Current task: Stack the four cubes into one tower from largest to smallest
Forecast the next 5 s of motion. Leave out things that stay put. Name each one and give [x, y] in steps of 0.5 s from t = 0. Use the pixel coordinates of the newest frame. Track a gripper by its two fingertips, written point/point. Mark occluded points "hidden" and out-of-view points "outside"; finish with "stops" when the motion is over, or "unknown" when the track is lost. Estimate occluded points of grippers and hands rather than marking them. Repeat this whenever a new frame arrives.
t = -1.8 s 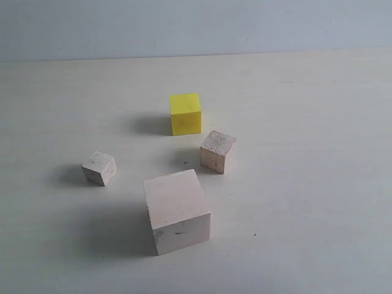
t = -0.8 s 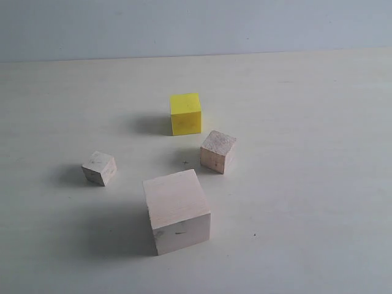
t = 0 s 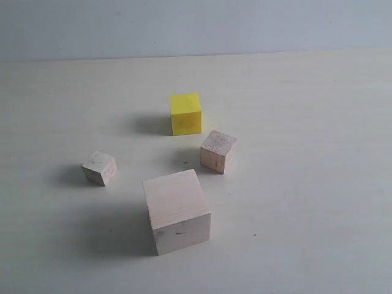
large wooden cube: [177, 211] [177, 211] [177, 211] [177, 211] [177, 211] [177, 211] [177, 211] [177, 211] [175, 198] [174, 184] [172, 170]
robot's left gripper: outside outside outside outside outside [43, 140]/[44, 140] [122, 231]/[122, 231] [162, 289]/[163, 290] [191, 253]/[191, 253] [192, 232]/[192, 232] [187, 198]/[187, 198]
robot's right gripper: outside outside outside [325, 30]/[325, 30] [295, 127]/[296, 127] [288, 115]/[288, 115] [294, 147]/[294, 147] [290, 151]/[291, 151] [288, 143]/[288, 143] stops

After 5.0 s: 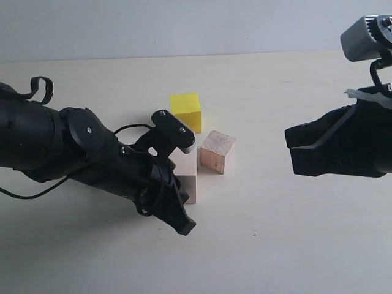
large wooden cube: [172, 171] [175, 161] [173, 156] [171, 153] [168, 149] stops
robot's left gripper: [186, 200]/[186, 200] [196, 177]/[196, 177] [185, 182]/[185, 183] [172, 177]/[172, 177] [172, 171]/[172, 172] [173, 170]/[173, 170] [173, 169]/[173, 170] [177, 151]/[177, 152] [96, 28]/[96, 28] outside [8, 51]/[9, 51]
robot's right gripper: [288, 141]/[288, 141] [290, 153]/[291, 153] [291, 155]/[291, 155] [289, 146]/[289, 146] [288, 142]/[288, 142] [288, 142]/[288, 142] [288, 143]/[288, 143] [288, 145]/[289, 145] [284, 118]/[284, 118] [212, 1]/[212, 1] [197, 61]/[200, 60]

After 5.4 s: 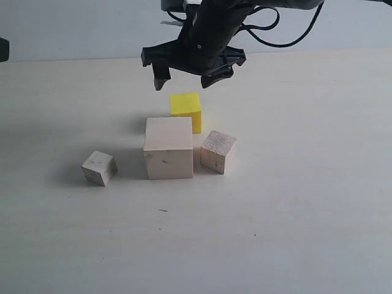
yellow cube: [186, 114] [186, 114] [186, 114] [187, 114] [178, 94] [169, 74] [168, 61] [171, 91] [167, 110] [171, 112] [168, 120]
robot's left gripper: [9, 49]/[9, 49] [9, 49]/[10, 49] [9, 49]/[10, 49] [9, 49]/[10, 49] [9, 49]/[10, 49] [10, 48]/[11, 48] [11, 47]/[11, 47] [13, 45]/[14, 45] [17, 48]/[17, 48] [25, 50]/[25, 51] [25, 50]/[25, 51]
robot's right gripper: [159, 87]/[203, 87] [160, 94]/[202, 94] [163, 98]/[203, 96] [171, 115]/[208, 112] [172, 101]/[204, 99] [165, 52]/[203, 50] [141, 51]/[190, 48] [138, 83]/[189, 82] [139, 107]/[184, 110] [150, 105]/[193, 108] [145, 114]/[187, 118]

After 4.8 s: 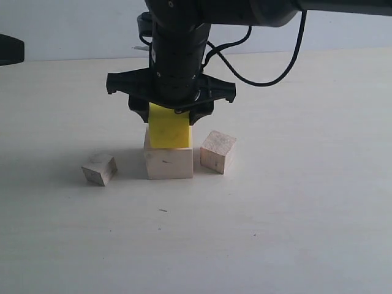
yellow cube: [169, 123] [166, 115] [168, 120] stops
robot's left gripper: [25, 50]/[25, 51] [25, 50]/[25, 51] [25, 50]/[25, 51] [25, 50]/[25, 51] [25, 50]/[25, 51] [25, 50]/[25, 51] [25, 50]/[25, 51] [25, 50]/[25, 51] [25, 50]/[25, 51] [25, 51]/[26, 51] [48, 68]/[49, 68]
robot's right gripper: [148, 117]/[190, 120] [146, 111]/[187, 114] [148, 117]/[189, 119] [150, 118]/[190, 120] [148, 120]/[189, 120] [148, 121]/[189, 120] [140, 123]/[194, 122] [137, 100]/[196, 100] [161, 46]/[224, 22] [191, 39]/[228, 10] [233, 117]/[253, 91]

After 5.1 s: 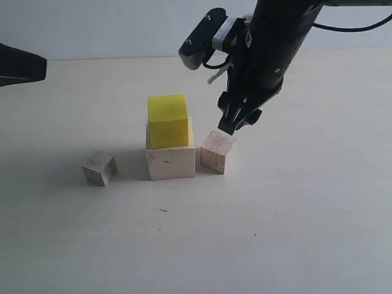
medium wooden cube: [218, 151] [218, 151] [218, 151] [218, 151] [218, 151] [218, 151] [218, 151] [218, 151] [218, 151] [218, 153] [225, 133]
robot's left gripper: [49, 69]/[49, 69] [49, 70]/[50, 70] [49, 70]/[50, 70] [47, 72]/[48, 72] [47, 73]/[48, 74] [46, 75]/[46, 75] [45, 75]/[45, 76] [45, 76]/[45, 76] [44, 76]/[45, 76] [45, 78]/[45, 78] [44, 79]/[44, 80]
robot's right gripper: [232, 127]/[250, 99] [222, 143]/[243, 106] [212, 136]/[234, 102] [230, 120]/[256, 95] [218, 140]/[238, 117] [220, 154]/[237, 131] [215, 147]/[234, 124] [210, 143]/[231, 121] [211, 148]/[232, 128] [214, 158]/[232, 141] [223, 147]/[241, 133]

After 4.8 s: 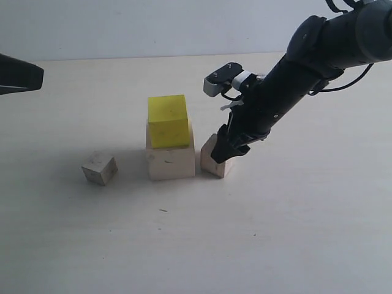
medium wooden cube: [218, 156] [236, 99] [207, 71] [170, 74] [164, 87] [168, 90] [166, 92] [166, 93] [167, 92] [167, 95] [167, 97]
robot's right gripper: [215, 161]/[231, 146] [233, 97]/[260, 89] [189, 53]/[226, 61] [138, 48]/[182, 56] [145, 75]/[186, 78] [148, 87]/[187, 90] [144, 84]/[183, 87] [144, 85]/[184, 88] [145, 84]/[185, 86] [146, 83]/[185, 86] [146, 87]/[185, 90]

